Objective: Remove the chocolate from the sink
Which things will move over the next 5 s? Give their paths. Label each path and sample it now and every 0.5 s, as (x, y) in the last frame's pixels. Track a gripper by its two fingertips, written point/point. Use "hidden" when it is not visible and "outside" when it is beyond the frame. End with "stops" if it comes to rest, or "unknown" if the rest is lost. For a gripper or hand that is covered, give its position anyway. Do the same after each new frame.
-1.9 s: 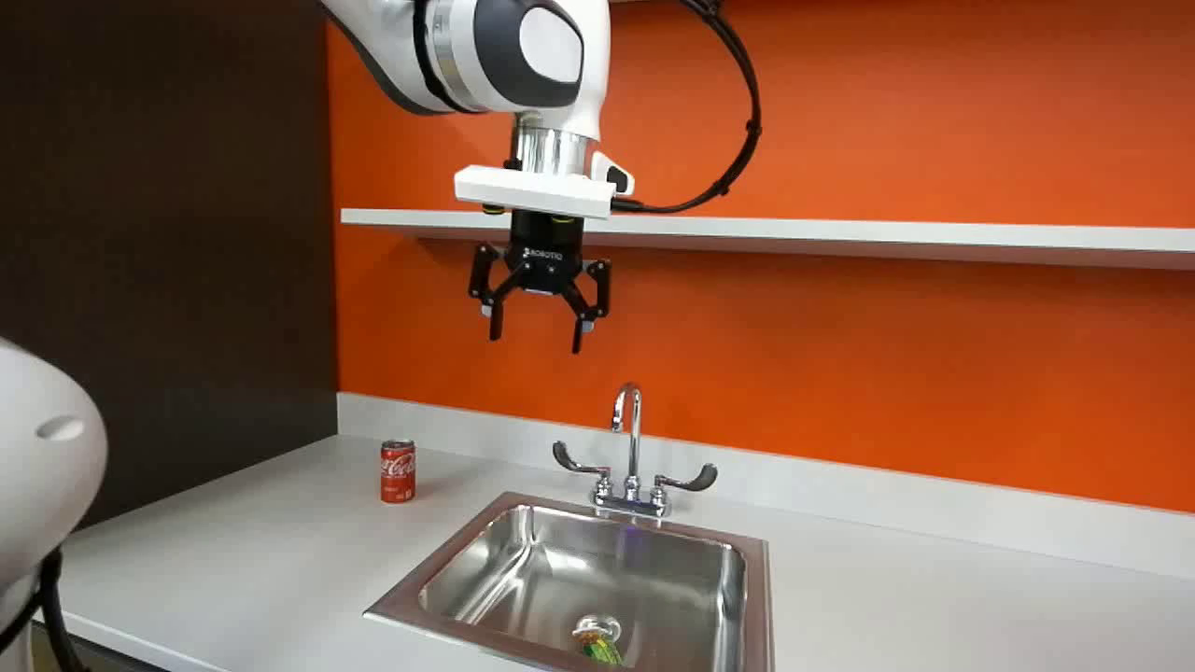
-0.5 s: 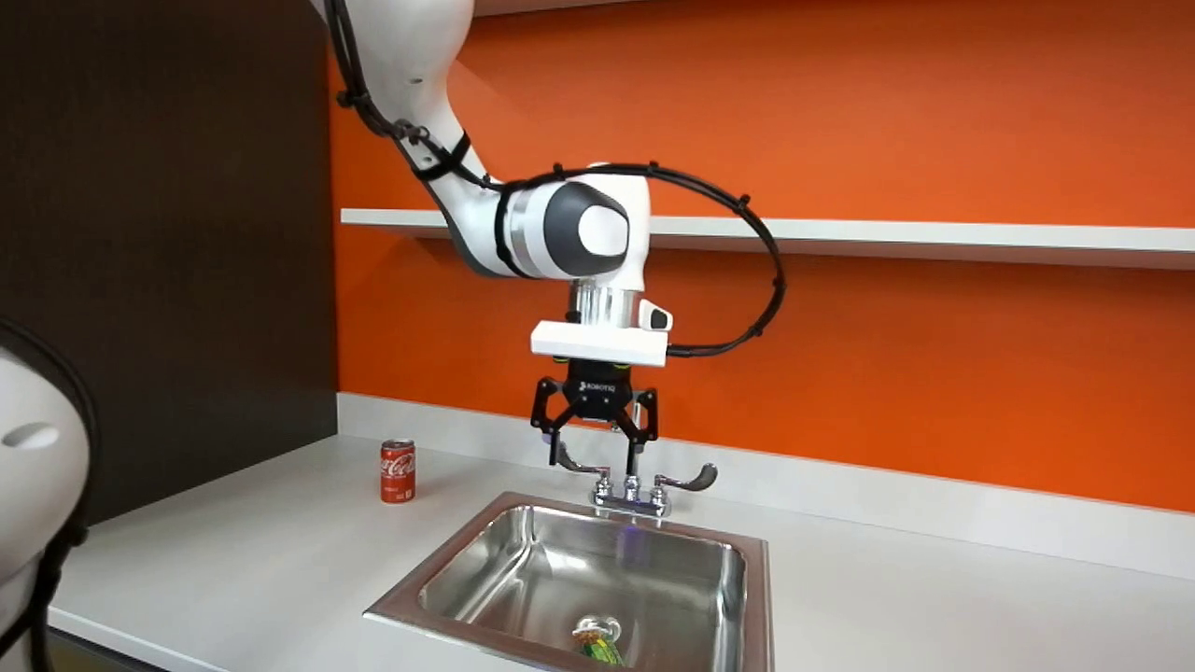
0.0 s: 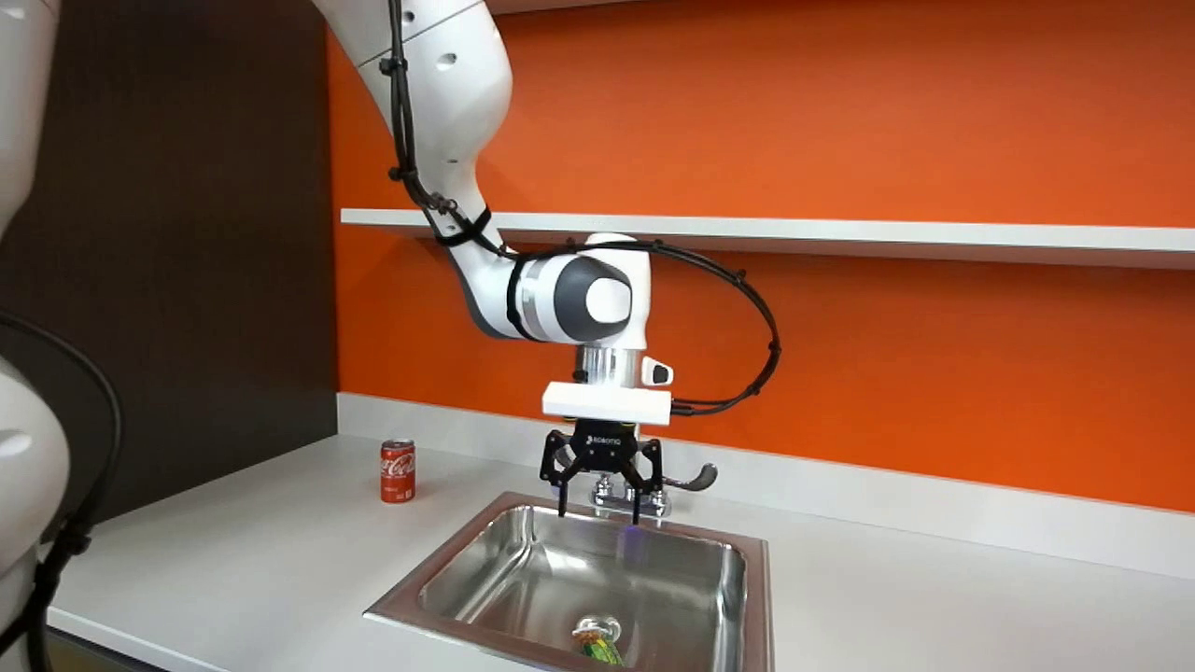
gripper: (634, 520)/(566, 515) (636, 558)/(570, 554) (632, 594)/(567, 589) (640, 623)/(575, 618) (641, 643)/(575, 637) (641, 643)/(575, 637) (638, 645)/(573, 641) (643, 647)/(579, 650) (644, 645)/(581, 650) (639, 648)/(578, 656) (638, 652)/(578, 661)

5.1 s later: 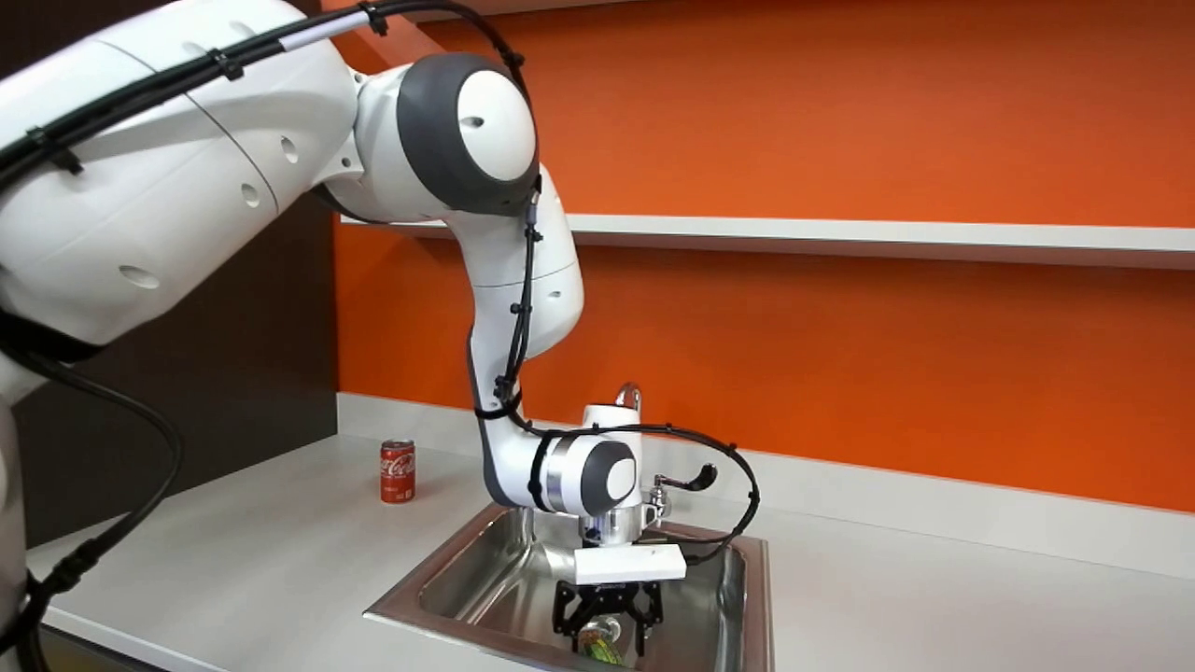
green chocolate wrapper: (603, 655) (606, 655) (609, 653) (612, 639) (598, 617) (562, 585) (519, 557) (477, 536) (432, 535) (399, 545) (394, 549)
gripper: (637, 653)/(577, 662) (623, 662)/(588, 668) (619, 663)/(592, 668) (619, 641)/(592, 646) (609, 611)/(582, 616) (575, 584)/(547, 586) (536, 549)/(508, 549) (494, 532)/(465, 534) (448, 531)/(418, 535) (413, 539)/(384, 544) (408, 543)/(379, 548)

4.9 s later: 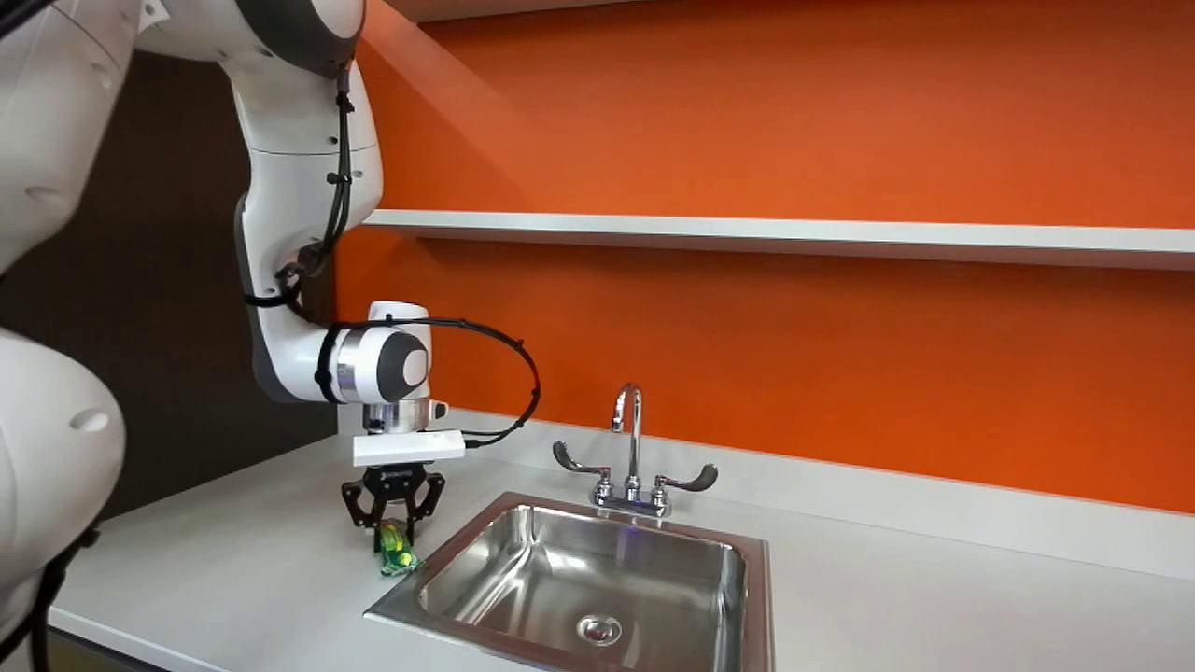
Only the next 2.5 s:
gripper: (408, 542)/(380, 548) (419, 536)/(367, 546) (429, 519)/(368, 525) (442, 502)/(383, 498) (431, 522)/(374, 510) (405, 548)/(344, 534)

